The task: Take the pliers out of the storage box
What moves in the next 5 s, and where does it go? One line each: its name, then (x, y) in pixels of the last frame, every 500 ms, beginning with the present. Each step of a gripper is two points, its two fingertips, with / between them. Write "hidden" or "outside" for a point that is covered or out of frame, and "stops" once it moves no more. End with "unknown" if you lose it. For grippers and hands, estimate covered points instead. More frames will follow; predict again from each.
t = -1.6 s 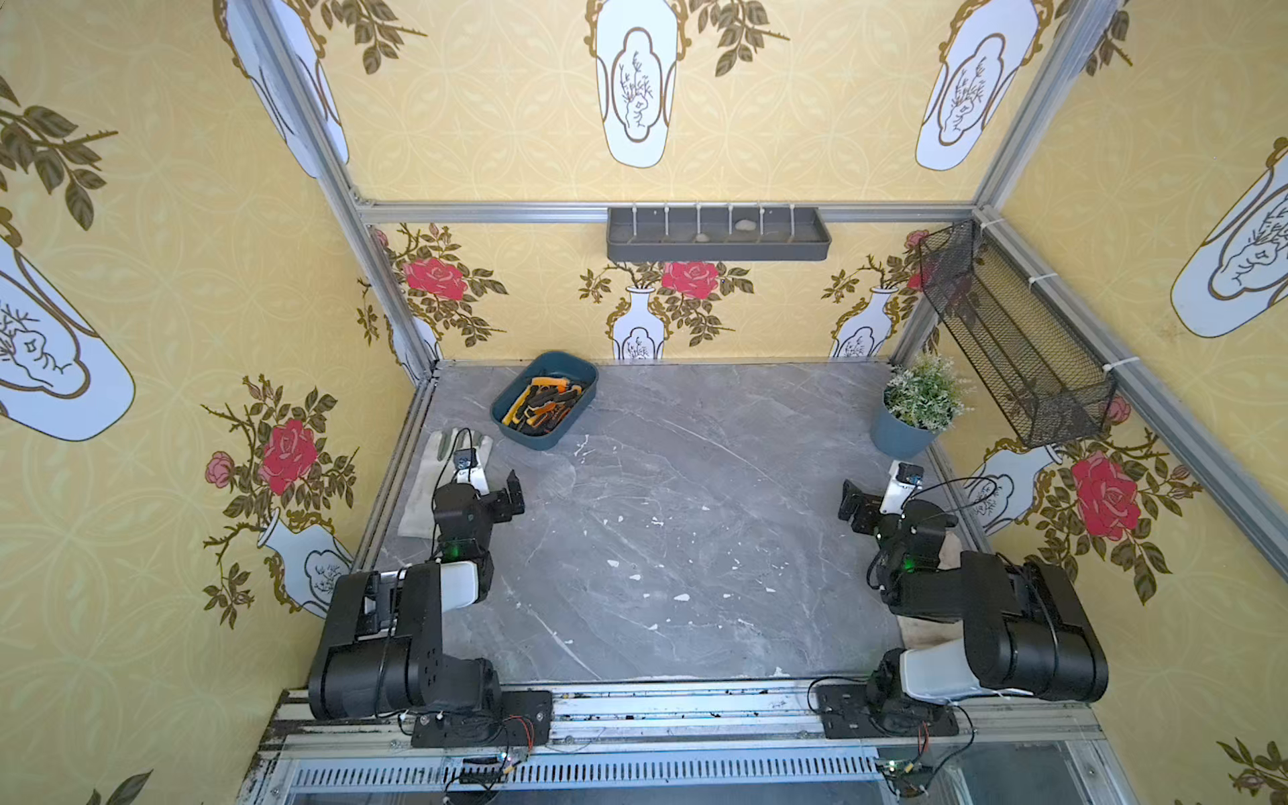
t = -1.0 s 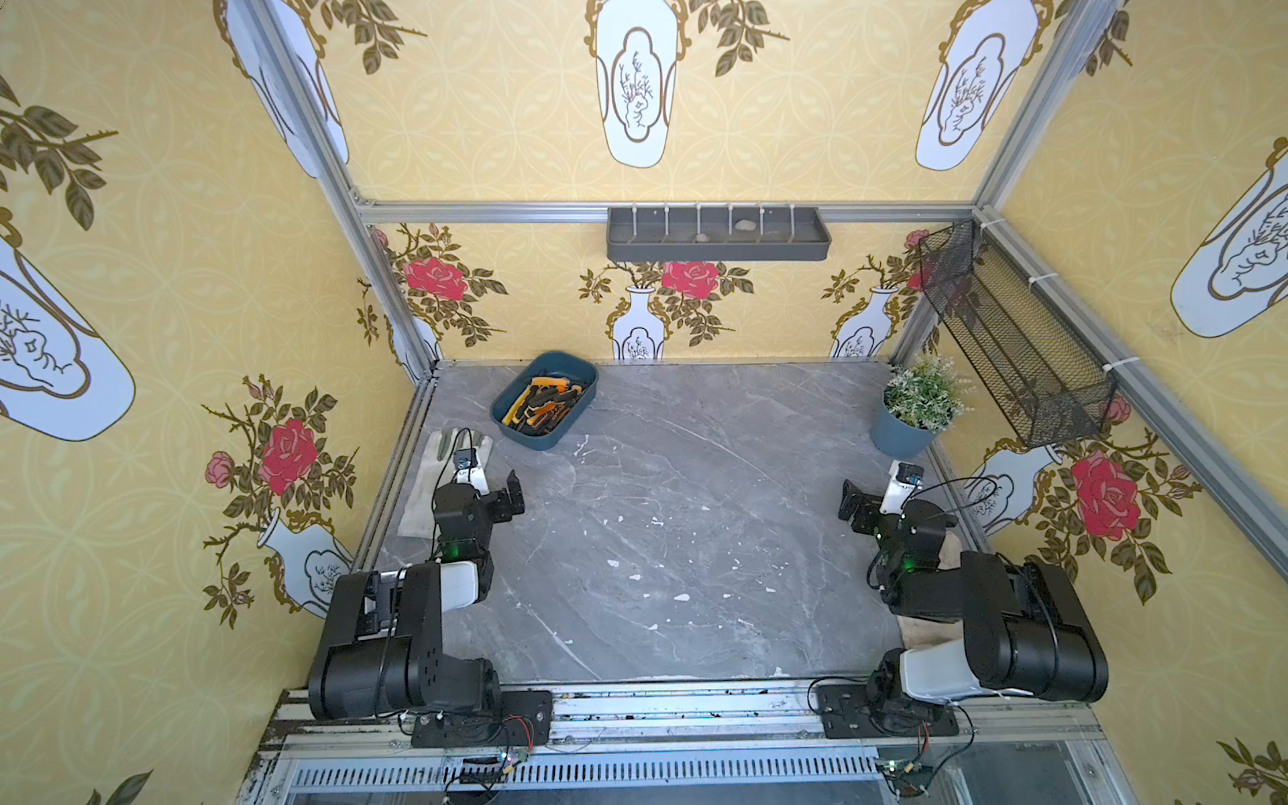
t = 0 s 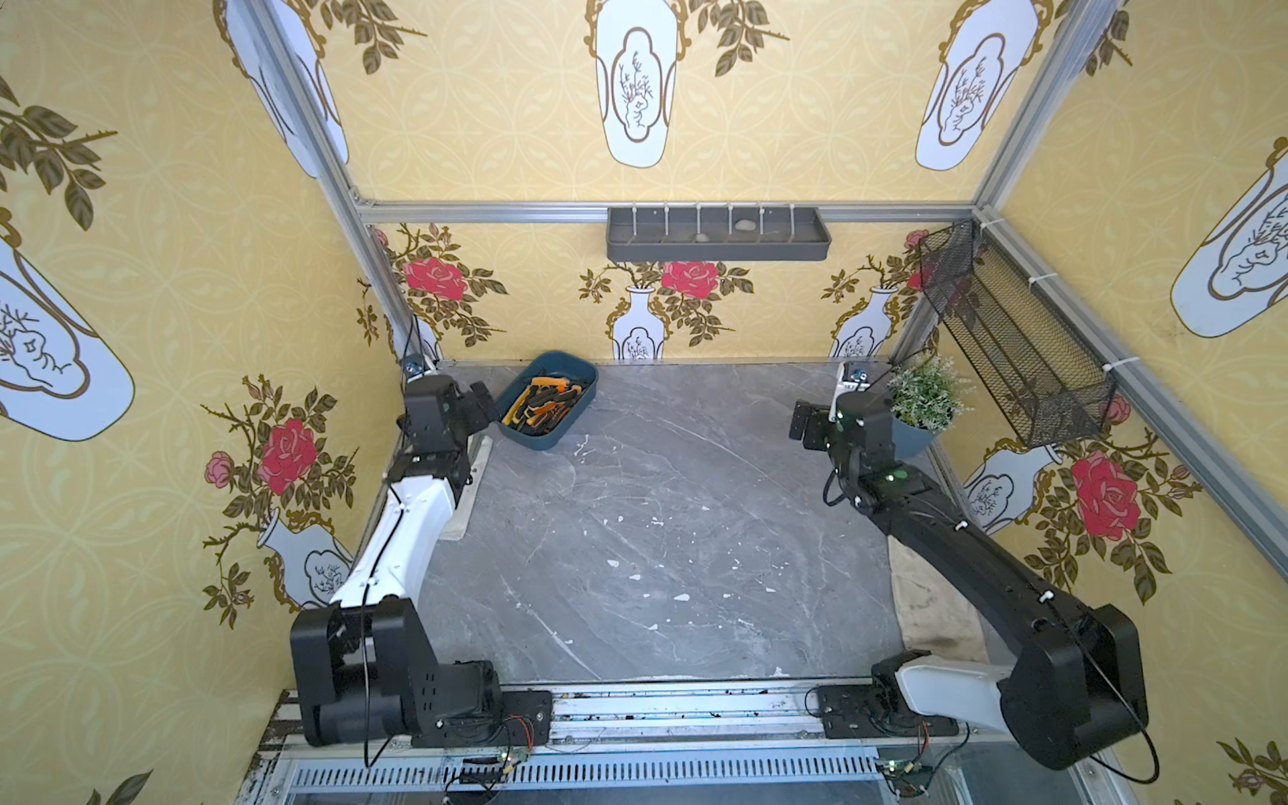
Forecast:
teal storage box: (543, 398) (543, 398) (544, 399) (545, 400) (559, 410) (591, 435) (641, 486) (640, 497) stops
light orange and black pliers: (547, 392) (547, 392) (548, 393) (549, 394) (561, 405) (590, 431) (641, 482) stops
red-orange handled pliers: (543, 409) (543, 409) (544, 409) (545, 410) (545, 411) hidden hidden (646, 505) stops
yellow and black pliers: (531, 409) (531, 409) (532, 409) (533, 410) (533, 411) hidden hidden (630, 509) stops
robot's left gripper: (429, 410)/(480, 387) (465, 414)/(498, 392) (478, 421)/(502, 401) (490, 449)/(517, 432) (524, 460)/(555, 445) (568, 496)/(602, 483) (609, 549)/(655, 539) (543, 497)/(588, 492) (554, 500)/(590, 504) (566, 512)/(594, 516) (586, 516)/(591, 516)
robot's right gripper: (801, 403)/(854, 410) (785, 455)/(834, 469) (788, 479)/(837, 494) (786, 486)/(835, 503) (791, 487)/(841, 505) (801, 491)/(851, 510) (803, 502)/(853, 523) (794, 515)/(837, 533) (776, 517)/(822, 531) stops

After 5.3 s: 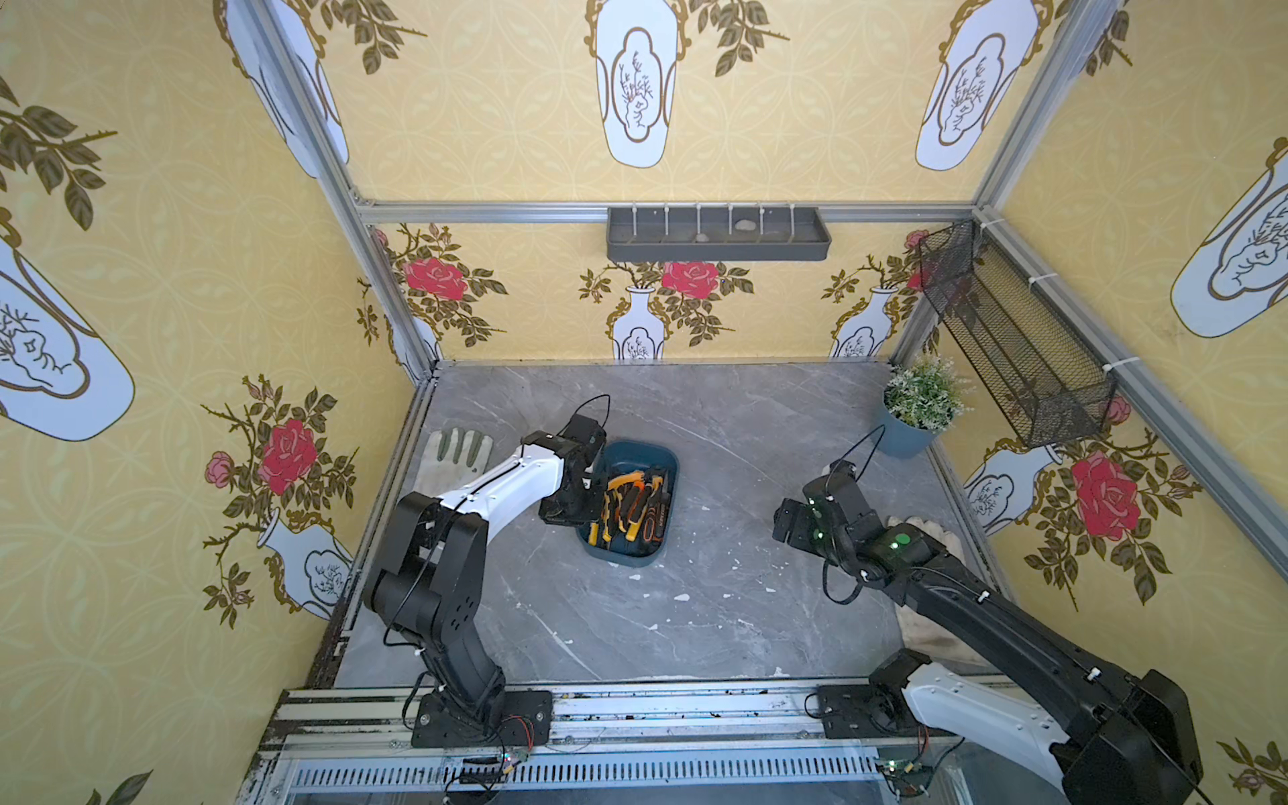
teal storage box: (628, 501) (592, 511) (584, 511) (576, 511) stops
light orange and black pliers: (630, 491) (590, 499) (582, 499) (574, 499) (567, 499) (569, 491) (587, 472) (615, 495) (644, 524) stops
red-orange handled pliers: (634, 509) (598, 517) (590, 516) (582, 516) stops
yellow and black pliers: (618, 513) (580, 523) (572, 523) (565, 523) stops
robot's left gripper: (578, 523)/(581, 523) (542, 537)/(545, 537) (508, 532)/(541, 527) (537, 489)/(560, 486) (538, 495)/(557, 494) (547, 505)/(552, 505) (552, 483)/(558, 482) (569, 506)/(576, 508) (609, 519)/(614, 524) stops
robot's right gripper: (776, 515)/(823, 531) (771, 515)/(818, 530) (763, 515)/(811, 528) (759, 515)/(808, 526) (761, 516)/(809, 527) (760, 517)/(808, 529) (760, 517)/(808, 529) (749, 505)/(798, 516) (656, 465)/(711, 472) (656, 464)/(700, 477) (653, 472)/(686, 486)

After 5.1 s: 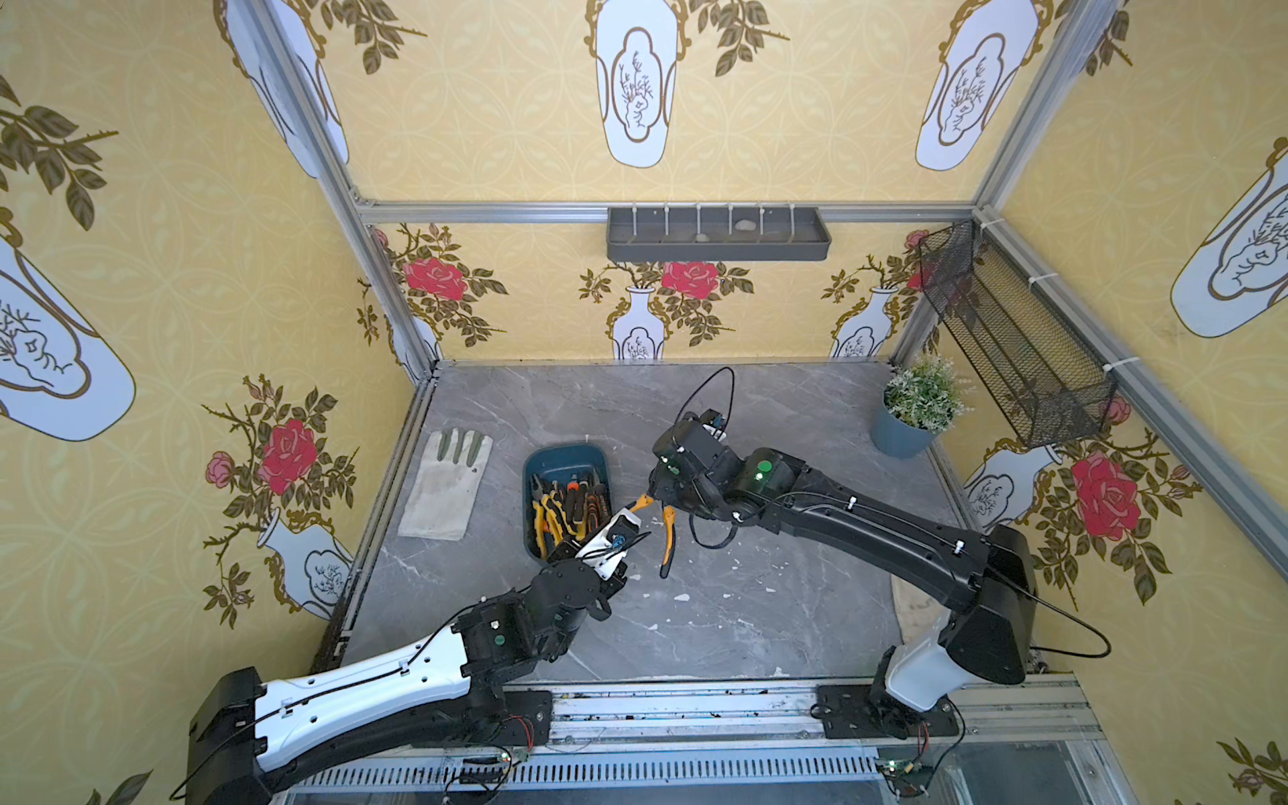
light orange and black pliers: (648, 527) (648, 529) (640, 526) (632, 523) (644, 513) (712, 488) (764, 464) (754, 447) (761, 456) stops
robot's left gripper: (612, 520)/(617, 524) (612, 521)/(618, 525) (608, 522)/(614, 526) (606, 525)/(612, 529) (595, 518)/(620, 535) (569, 487)/(630, 504) (569, 488)/(626, 496) (568, 499)/(622, 506) stops
robot's right gripper: (652, 476)/(681, 488) (656, 478)/(676, 488) (648, 483)/(663, 491) (641, 488)/(652, 495) (633, 480)/(642, 485) (739, 431)/(749, 433) (745, 438)/(755, 439) (743, 428)/(752, 429) (753, 438)/(762, 438) stops

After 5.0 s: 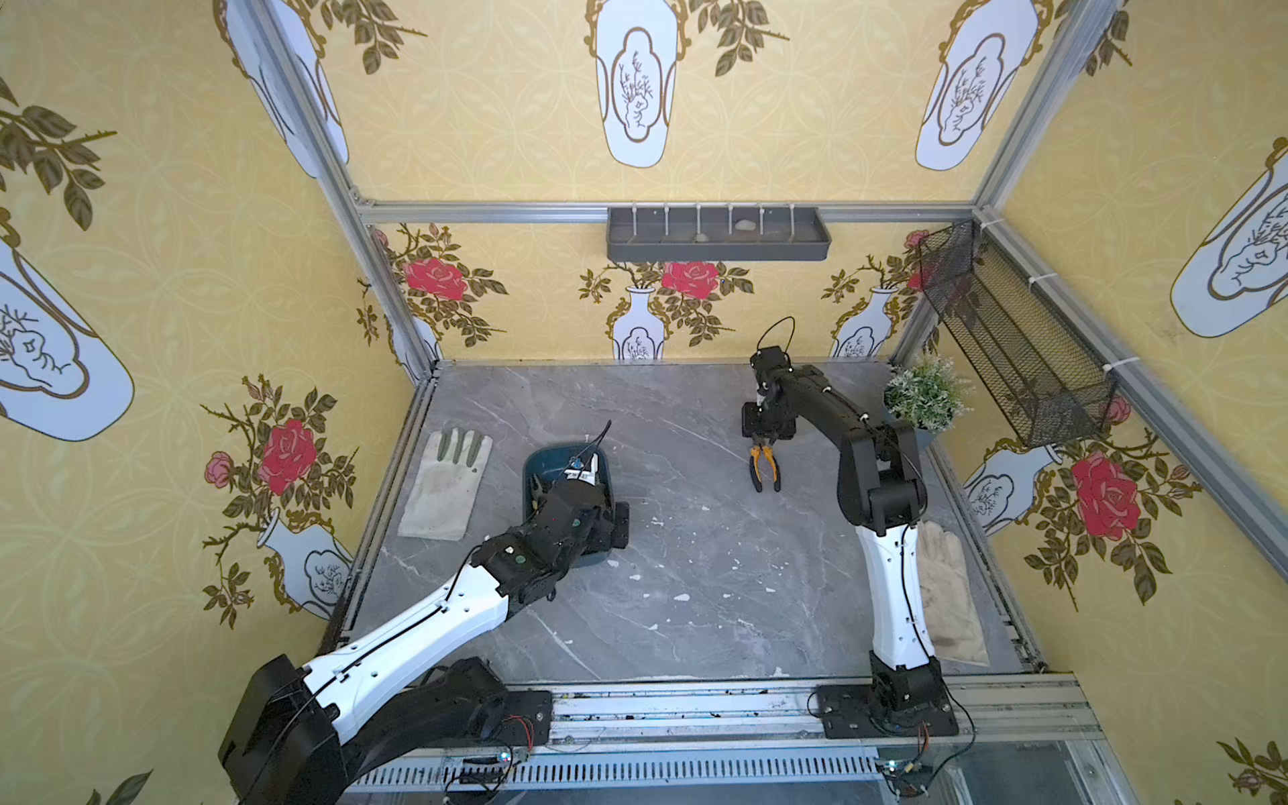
yellow and black pliers: hidden (561, 517) (561, 517) (567, 514) (602, 491) (602, 491) (602, 491) (600, 491) (598, 491) (590, 489) (588, 489)
robot's left gripper: (573, 499)/(626, 506) (556, 501)/(605, 500) (546, 503)/(580, 498) (568, 502)/(576, 500) (567, 501)/(571, 500) (560, 511)/(583, 506) (569, 516)/(577, 514) (567, 509)/(575, 508) (565, 505)/(573, 504) (563, 500)/(571, 498) (557, 493)/(565, 492)
robot's right gripper: (747, 431)/(772, 433) (720, 413)/(751, 409) (698, 518)/(727, 512) (696, 532)/(725, 528) (692, 529)/(721, 525) stops

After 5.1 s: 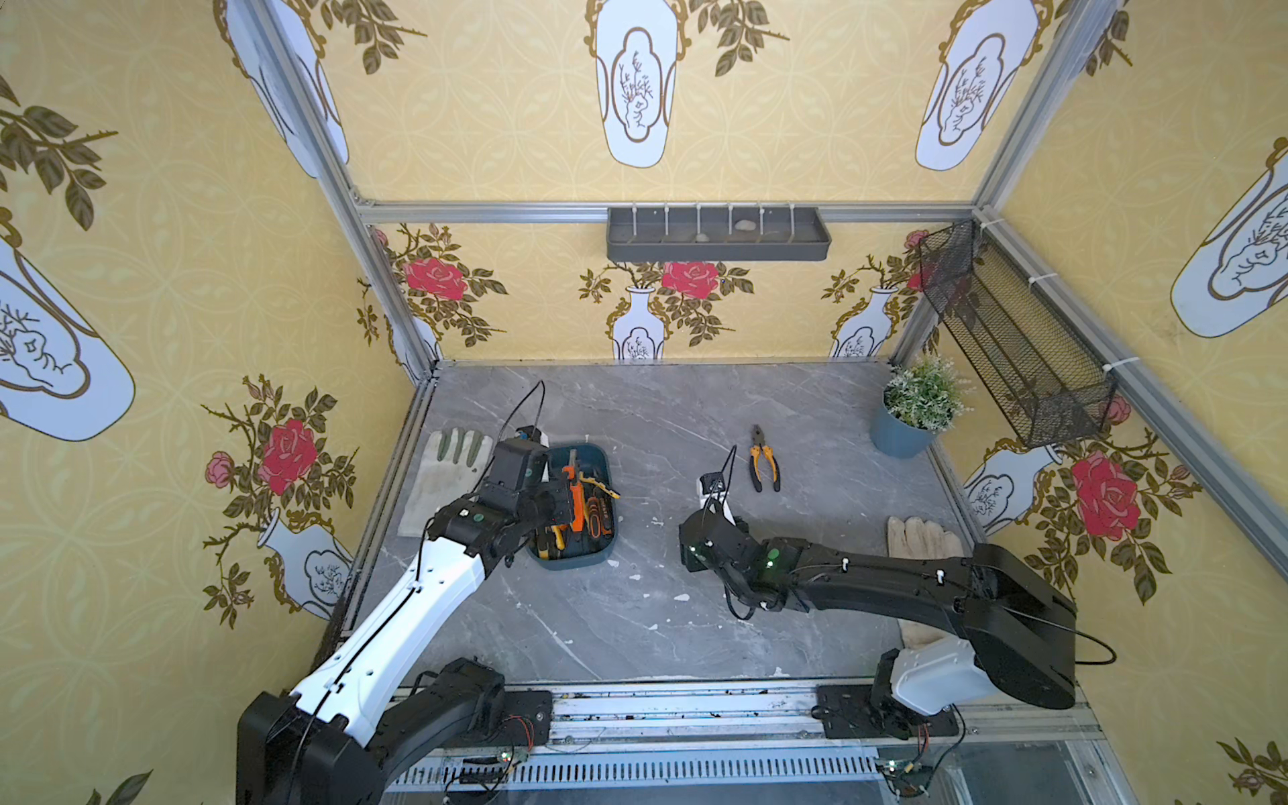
red-orange handled pliers: (570, 493) (610, 492) (623, 494) (624, 495) (619, 494) (610, 491) (610, 492) (612, 496) (609, 497) stops
robot's left gripper: (559, 494)/(568, 493) (596, 497)/(603, 497) (601, 500)/(605, 498) (600, 499)/(605, 498) (598, 501)/(603, 499) (599, 504)/(604, 503) (598, 503)/(603, 502) stops
robot's right gripper: (681, 528)/(712, 523) (677, 529)/(707, 523) (690, 474)/(720, 479) (630, 439)/(657, 455) (617, 453)/(640, 467) (623, 455)/(630, 459) (621, 461)/(633, 469) (617, 466)/(630, 475) (612, 469)/(624, 478) (607, 470)/(620, 478) (606, 479)/(611, 483)

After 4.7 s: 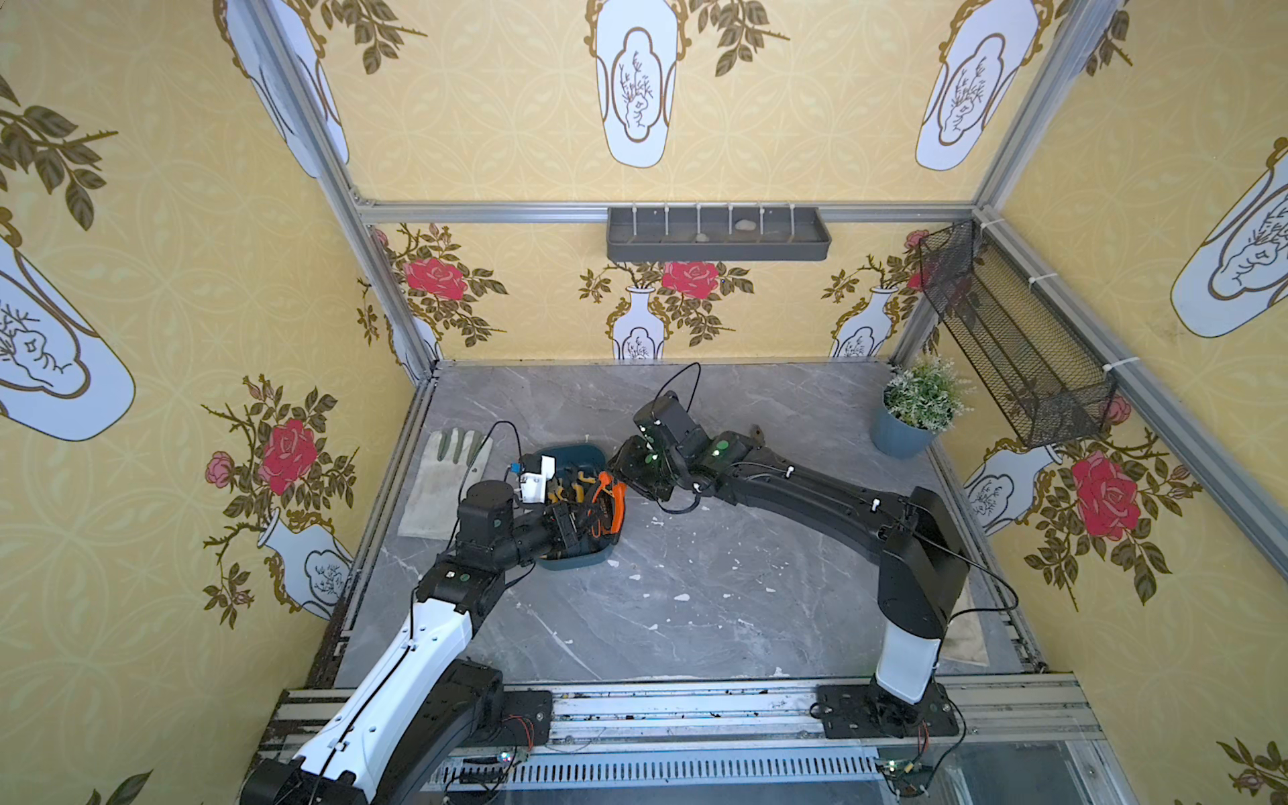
red-orange handled pliers: (608, 497) (605, 500) (615, 496) (618, 497) (618, 499) (613, 500) (614, 500) (661, 488) (709, 476) (732, 470) (731, 461)
robot's right gripper: (604, 469)/(622, 481) (605, 481)/(612, 486) (602, 475)/(624, 489) (616, 454)/(643, 468) (608, 463)/(626, 474) (609, 463)/(620, 470) (615, 468)/(625, 473) (685, 432)/(696, 435) (722, 442)/(733, 442) stops

